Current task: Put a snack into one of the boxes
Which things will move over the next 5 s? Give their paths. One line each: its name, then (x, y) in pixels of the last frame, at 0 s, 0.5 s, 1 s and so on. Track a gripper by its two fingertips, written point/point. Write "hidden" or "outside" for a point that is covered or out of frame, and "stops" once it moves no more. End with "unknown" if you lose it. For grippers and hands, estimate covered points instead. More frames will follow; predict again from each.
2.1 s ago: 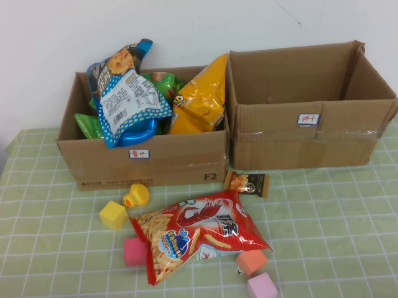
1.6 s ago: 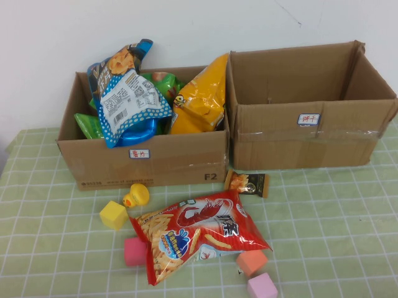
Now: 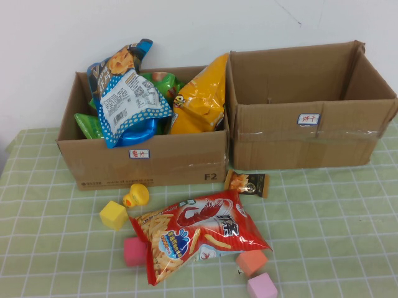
red shrimp chips bag: (197, 232) (197, 232) (197, 232) (197, 232) (197, 232) (197, 232) (197, 232) (197, 231) (200, 211) (212, 133) (194, 79)
robot's left gripper: outside outside outside outside (110, 241)/(110, 241) (162, 234)/(188, 271) (186, 219)/(210, 255) (181, 222)/(200, 253) (186, 213)/(197, 229) (198, 129)/(212, 146) (189, 19)/(197, 40)

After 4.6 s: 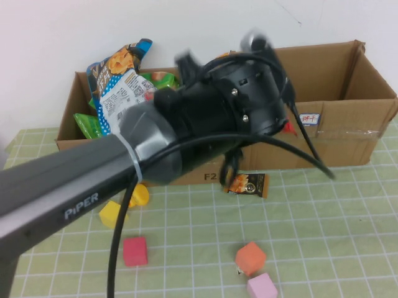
red shrimp chips bag: (215, 118) (188, 69) (179, 53) (182, 57) stops
robot's left gripper: (196, 95)/(208, 114) (173, 25)/(181, 45) (158, 32)/(174, 58) (125, 29)/(146, 61) (174, 56)/(175, 57) (274, 120)/(274, 120) (283, 216)/(283, 217) outside outside outside outside
robot's right gripper: outside outside outside outside outside outside (379, 264)/(379, 264) (323, 216)/(333, 199) (269, 217)/(287, 196) (248, 202)/(266, 184) (251, 177)/(273, 167)

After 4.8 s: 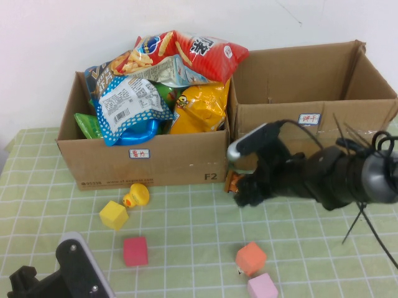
small black and orange biscuit packet: (246, 184) (244, 187) (242, 190) (244, 214) (245, 226) (245, 226) (241, 227) (236, 221) (236, 216) (232, 222) (231, 222)
robot's right gripper: (241, 186)/(261, 172) (249, 176)/(269, 169) (234, 186)/(253, 176) (230, 211)/(245, 199) (233, 215)/(246, 198) (249, 218)/(258, 195) (242, 241)/(248, 216) (238, 237)/(244, 213) (237, 229)/(244, 210) (233, 210)/(241, 191) (216, 219)/(227, 196)

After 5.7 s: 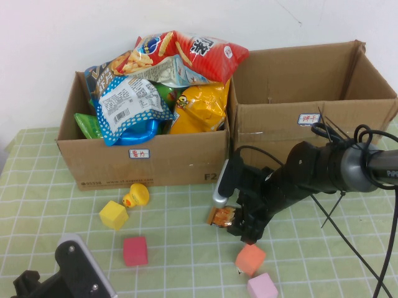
small black and orange biscuit packet: (229, 218) (228, 216) (226, 213) (222, 157) (249, 67) (287, 66) hidden hidden hidden hidden hidden
robot's left gripper: outside outside outside outside outside outside outside outside (90, 286)/(90, 286) outside/(0, 273) outside
robot's right gripper: (233, 230)/(241, 206) (230, 229)/(240, 207) (229, 225)/(237, 209) (226, 194)/(234, 175) (252, 48)/(270, 27) (283, 57)/(308, 56) (251, 27)/(272, 24) (269, 67)/(269, 66) outside outside outside

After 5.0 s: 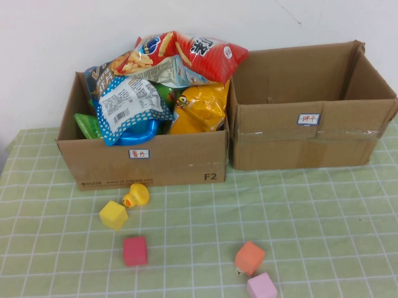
robot's left gripper: outside outside (3, 280)/(3, 280) outside outside outside stops

